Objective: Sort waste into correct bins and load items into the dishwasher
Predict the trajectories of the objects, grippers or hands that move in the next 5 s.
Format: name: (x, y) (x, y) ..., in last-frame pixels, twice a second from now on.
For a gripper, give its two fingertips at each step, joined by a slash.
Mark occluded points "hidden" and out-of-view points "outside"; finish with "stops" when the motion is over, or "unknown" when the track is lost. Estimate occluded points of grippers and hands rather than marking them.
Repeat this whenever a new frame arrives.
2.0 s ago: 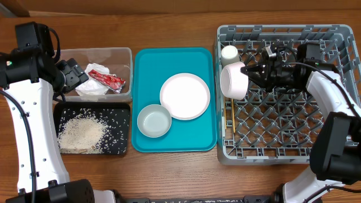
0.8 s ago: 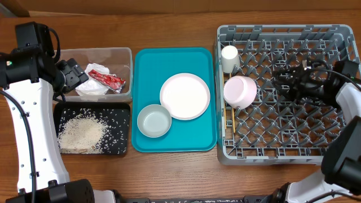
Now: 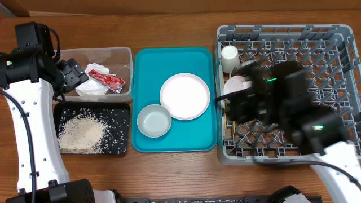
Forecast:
grey bowl: (154, 121) (154, 121) (154, 121) (154, 121) (155, 121) (163, 127) (171, 132) stops
robot's right gripper: (216, 104)/(226, 99) (142, 144)/(152, 135) (142, 140)/(152, 132) (151, 129)/(157, 125) (161, 124)/(163, 124) (183, 125)/(183, 125) (163, 132)/(167, 130) (145, 150)/(169, 137) (152, 152)/(163, 144) (156, 146)/(163, 141) (160, 148)/(165, 145)

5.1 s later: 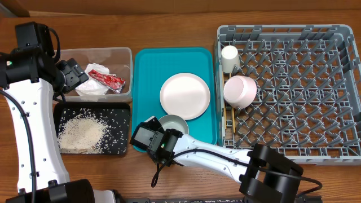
grey bowl: (172, 130) (182, 127) (195, 115) (222, 105) (234, 112) (233, 121) (238, 121) stops
robot's right gripper: (161, 148)/(164, 145) (163, 146)/(163, 146) (162, 134)/(162, 134) (229, 106)/(229, 106) (238, 114)/(239, 114) (242, 118)/(242, 118) (247, 118)/(247, 118) (261, 111)/(262, 115) (280, 107)/(281, 111) (254, 106)/(255, 106) (227, 124)/(229, 124)

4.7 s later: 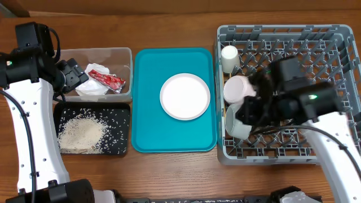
grey bowl: (239, 121) (239, 121) (258, 127) (258, 127) (258, 127) (258, 127) (258, 127) (258, 127) (261, 128) (268, 131) (269, 131)
robot's right gripper: (239, 118)/(241, 118) (229, 126)/(230, 126) (254, 125)/(257, 125) (251, 120)/(259, 121) (247, 117)/(257, 118) (240, 120)/(244, 120) (246, 120)/(250, 120) (244, 117)/(248, 118) (245, 124)/(248, 124) (241, 113)/(247, 113) (232, 130)/(239, 129)

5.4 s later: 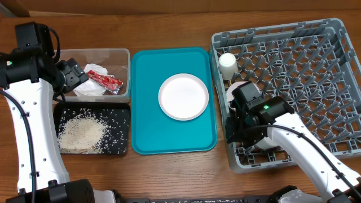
pink bowl: (243, 98) (242, 93) (241, 90) (241, 88) (240, 87) (239, 88) (238, 89) stops
grey bowl: (269, 131) (262, 128) (257, 126) stops
robot's right gripper: (228, 137)/(235, 137) (221, 136)/(226, 136) (224, 138)/(226, 138) (222, 133)/(227, 133) (220, 109)/(226, 109) (218, 114)/(222, 114) (219, 118)/(221, 118) (218, 118)/(220, 118) (216, 120)/(221, 119) (206, 85)/(212, 84) (176, 95)/(177, 95)

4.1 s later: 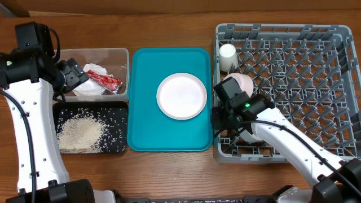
pale pink plate: (182, 96) (179, 99) (177, 102) (175, 105) (171, 110) (170, 111) (170, 111) (170, 111) (171, 105) (184, 74) (232, 42)
robot's right gripper: (216, 121)/(222, 121) (203, 81)/(205, 81) (174, 102)/(175, 101) (159, 122)/(160, 122) (159, 112)/(164, 109) (190, 92)/(197, 89) (192, 97)/(199, 94) (189, 102)/(195, 99) (187, 107)/(191, 105) (189, 97)/(190, 97) (290, 36)/(290, 36)

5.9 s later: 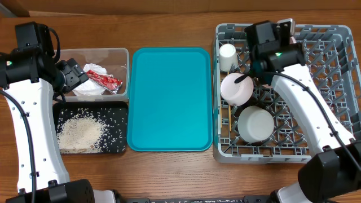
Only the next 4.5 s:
pale pink plate: (275, 59) (272, 61) (270, 64) (268, 67) (267, 68) stops
robot's right gripper: (300, 54)/(300, 54) (296, 55)/(296, 55) (297, 57)/(297, 57) (292, 56)/(301, 55) (261, 52)/(279, 50) (228, 60)/(261, 55) (227, 60)/(260, 56) (241, 59)/(278, 54) (294, 96)/(338, 88) (292, 116)/(330, 109)

